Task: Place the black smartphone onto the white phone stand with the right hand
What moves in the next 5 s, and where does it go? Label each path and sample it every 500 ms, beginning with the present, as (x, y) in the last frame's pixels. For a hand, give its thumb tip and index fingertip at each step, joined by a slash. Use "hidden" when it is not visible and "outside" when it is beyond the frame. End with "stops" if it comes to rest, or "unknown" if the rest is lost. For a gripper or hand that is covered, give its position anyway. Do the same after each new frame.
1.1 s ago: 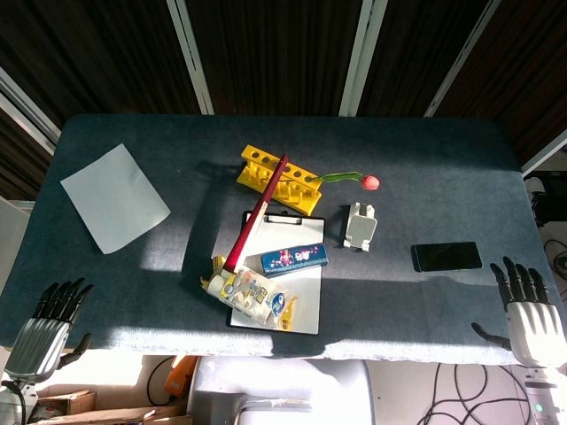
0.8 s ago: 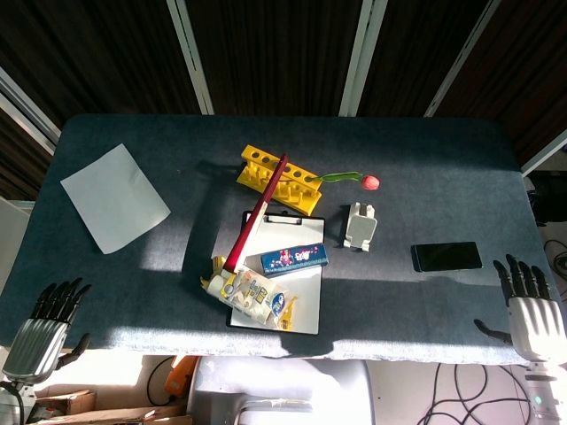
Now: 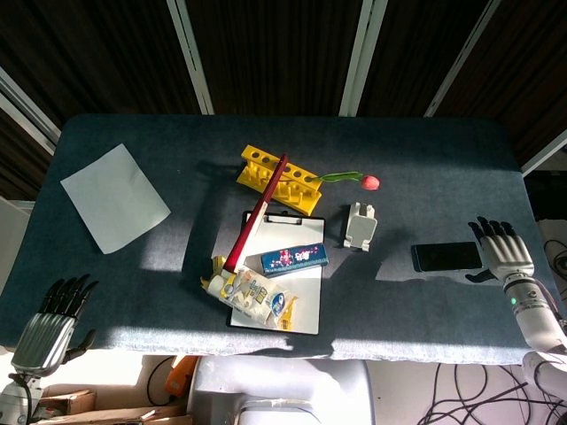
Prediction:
black smartphone: (448, 257) (448, 257) (448, 257) (448, 257) (447, 257) (445, 255) (430, 236) (406, 205) (377, 204) (371, 211) (371, 214)
right robot hand: (466, 276)/(470, 222) (456, 270)/(457, 236) (446, 271)/(445, 237) (441, 271)/(441, 239) (439, 272)/(441, 240) (436, 270)/(438, 238) (427, 249)/(419, 220) (413, 216)/(392, 192) (390, 214)/(362, 190) (386, 220)/(357, 197) (383, 224)/(358, 201)

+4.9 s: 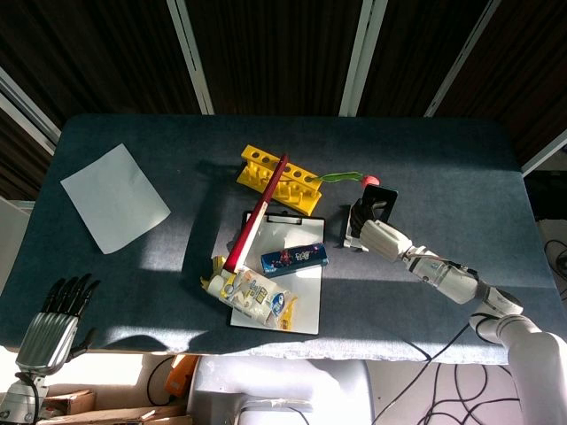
right robot hand: (384, 223)/(359, 200) (379, 227)/(353, 205) (378, 228)/(352, 206) (378, 229)/(352, 207) (379, 228)/(354, 204) (380, 227)/(355, 203) (380, 225)/(352, 202) (379, 222)/(349, 200) (388, 230)/(371, 205) (439, 302)/(448, 243) (485, 313)/(510, 253)

